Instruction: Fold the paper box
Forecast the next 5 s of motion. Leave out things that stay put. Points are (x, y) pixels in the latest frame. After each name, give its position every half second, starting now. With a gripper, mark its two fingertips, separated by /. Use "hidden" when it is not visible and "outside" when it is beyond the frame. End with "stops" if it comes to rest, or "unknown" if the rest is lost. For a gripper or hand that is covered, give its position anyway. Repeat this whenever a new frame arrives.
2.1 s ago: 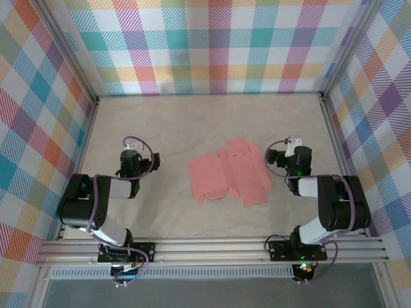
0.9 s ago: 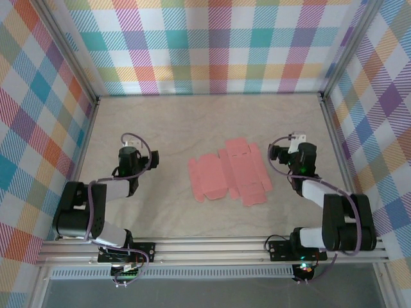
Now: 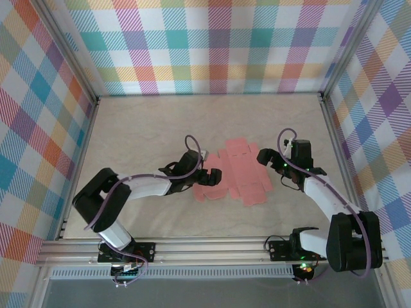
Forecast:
pink paper box: (231, 173) (229, 167) (224, 166) (219, 164) (220, 164) (220, 164) (220, 164) (220, 164) (221, 163) stops
robot's left gripper: (199, 170)/(218, 174) (196, 167)/(214, 166) (186, 169)/(204, 166) (205, 163)/(212, 162) (205, 168)/(212, 167) (205, 168)/(212, 167) (205, 168)/(213, 167) (194, 156)/(213, 154) (173, 158)/(193, 154) (167, 159)/(187, 154) (166, 160)/(186, 156)
robot's right gripper: (260, 156)/(277, 164) (256, 160)/(272, 170) (248, 161)/(262, 170) (246, 157)/(260, 166) (244, 156)/(255, 164) (245, 156)/(249, 158) (246, 154)/(247, 154) (248, 152)/(248, 152) (241, 150)/(241, 150) stops

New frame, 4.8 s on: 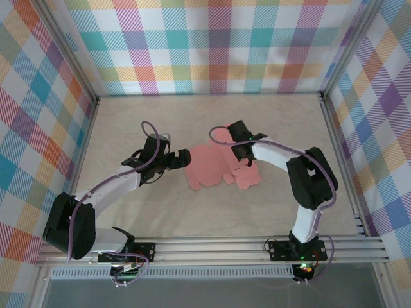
pink paper box: (223, 160) (220, 162) (220, 162) (217, 167) (216, 169) (216, 173) (216, 175) (216, 174) (216, 173) (216, 171) (215, 167)
robot's left gripper: (166, 160)/(186, 156) (166, 161)/(186, 156) (166, 158)/(186, 156) (183, 132)/(198, 138) (211, 116)/(214, 124) (213, 132)/(211, 139) (210, 126)/(208, 134) (210, 129)/(209, 135) (213, 132)/(212, 134) (213, 136)/(213, 136) (227, 134)/(227, 134)
robot's right gripper: (245, 149)/(245, 149) (243, 152)/(243, 152) (242, 149)/(242, 149) (240, 150)/(240, 150) (237, 146)/(237, 146) (234, 150)/(234, 150) (235, 152)/(235, 152) (234, 150)/(234, 150) (234, 151)/(234, 150) (236, 149)/(236, 149) (239, 148)/(239, 148)

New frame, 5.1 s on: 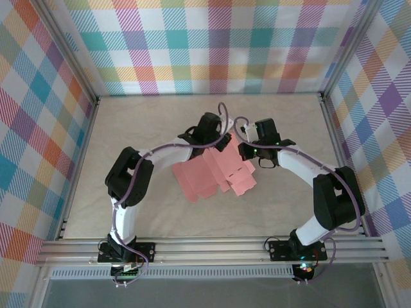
pink paper box: (215, 166) (220, 160) (217, 170) (220, 167) (222, 164) (223, 160) (222, 161) (224, 161) (224, 159) (222, 161) (221, 162)
robot's left gripper: (229, 134)/(229, 134) (233, 129)/(233, 129) (227, 136)/(227, 136) (223, 138)/(223, 139) (233, 131)/(234, 131) (231, 129)/(235, 132) (213, 129)/(225, 141) (190, 129)/(205, 136) (190, 132)/(200, 139) (199, 143)/(203, 149) (201, 146)/(202, 148)

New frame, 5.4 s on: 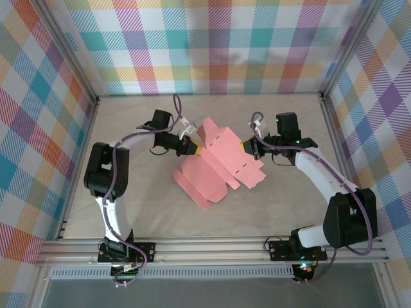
pink paper box: (220, 164) (224, 162) (230, 161) (229, 158) (232, 160) (231, 169) (230, 174) (227, 168) (223, 168) (219, 169) (217, 169)
robot's left gripper: (201, 149)/(201, 149) (210, 149)/(211, 150) (221, 146)/(221, 147) (217, 136)/(229, 147) (185, 131)/(205, 137) (156, 130)/(175, 127) (154, 129)/(173, 125) (152, 128)/(172, 125) (154, 124)/(174, 125) (148, 123)/(167, 122) (153, 126)/(171, 126)
robot's right gripper: (242, 145)/(242, 145) (244, 143)/(244, 143) (246, 142)/(246, 142) (248, 140)/(248, 140) (248, 141)/(248, 141) (241, 151)/(241, 151) (245, 151)/(245, 151) (244, 145)/(244, 145) (229, 145)/(229, 145) (220, 149)/(220, 149) (219, 150)/(219, 150)

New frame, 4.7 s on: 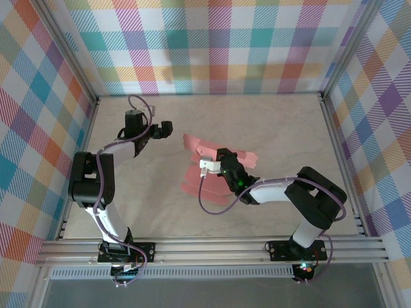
robot's left gripper: (150, 124)/(169, 124) (158, 125)/(173, 125) (173, 135)/(185, 139) (180, 140)/(189, 147) (185, 146)/(193, 152) (187, 151)/(196, 156) (188, 159)/(197, 162) (191, 156)/(199, 159) (196, 159)/(204, 163) (197, 161)/(204, 164) (200, 159)/(206, 161)

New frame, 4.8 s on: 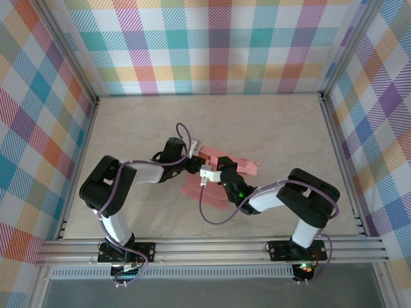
robot's right gripper: (220, 157)/(220, 157) (220, 156)/(220, 156) (220, 156)/(220, 156) (220, 156)/(220, 156) (220, 156)/(220, 156) (219, 156)/(219, 156) (219, 157)/(219, 157) (221, 156)/(221, 156) (221, 156)/(221, 156) (220, 157)/(221, 156) (219, 162)/(228, 148)

